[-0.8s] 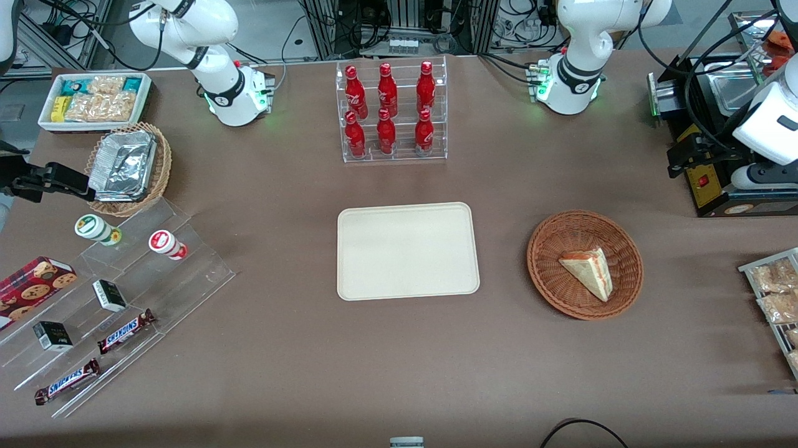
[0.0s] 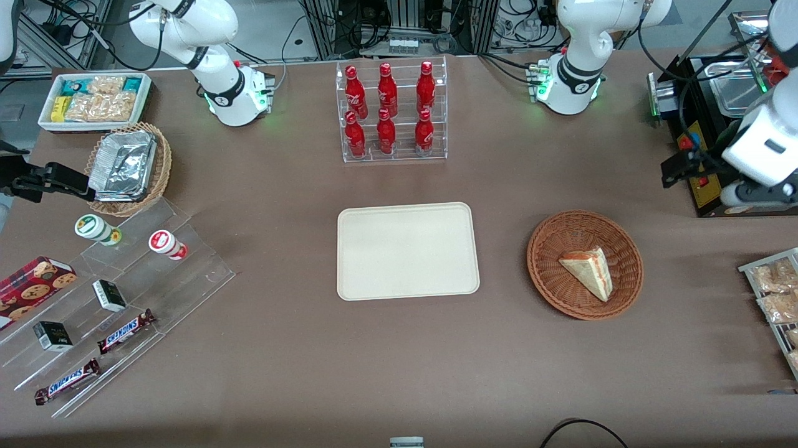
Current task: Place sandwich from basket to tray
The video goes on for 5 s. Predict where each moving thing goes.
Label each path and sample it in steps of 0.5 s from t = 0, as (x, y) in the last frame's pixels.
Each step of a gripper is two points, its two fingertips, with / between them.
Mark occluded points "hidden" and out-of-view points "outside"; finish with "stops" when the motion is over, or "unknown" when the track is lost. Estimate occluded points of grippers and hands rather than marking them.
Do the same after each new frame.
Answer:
triangular sandwich: (590, 271) (590, 271) (590, 271) (590, 271) (590, 271) (590, 271) (593, 270) (564, 252) (470, 244) (409, 250) (403, 254)
gripper: (666, 184)/(719, 182) (627, 242)/(669, 233) (608, 263)/(636, 244) (594, 266)/(618, 245) (587, 272)/(609, 252) (583, 272)/(601, 257) (584, 271)/(591, 264) (575, 242)/(580, 238) (461, 223)/(467, 222) (406, 231)/(411, 231) (400, 240)/(405, 239)

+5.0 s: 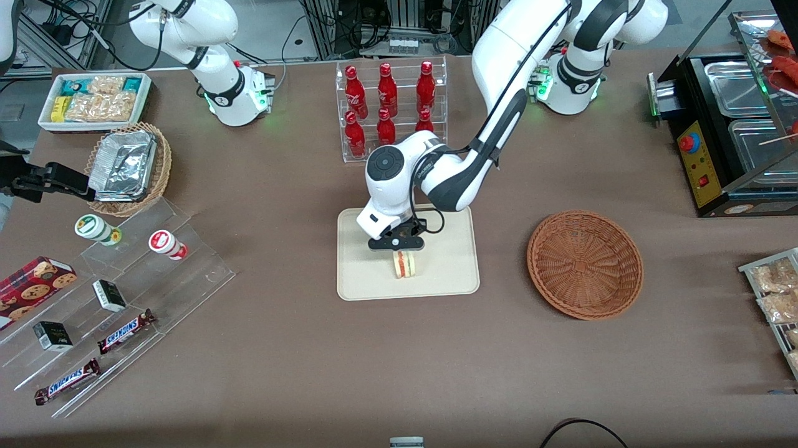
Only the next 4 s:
gripper: (400, 240)/(405, 240) (396, 244)/(406, 244) (381, 246)/(414, 243) (443, 233)/(484, 219) (532, 219)/(576, 204) (604, 199)/(652, 190) (648, 195)/(698, 192) (659, 189)/(710, 189) (664, 188)/(715, 188)

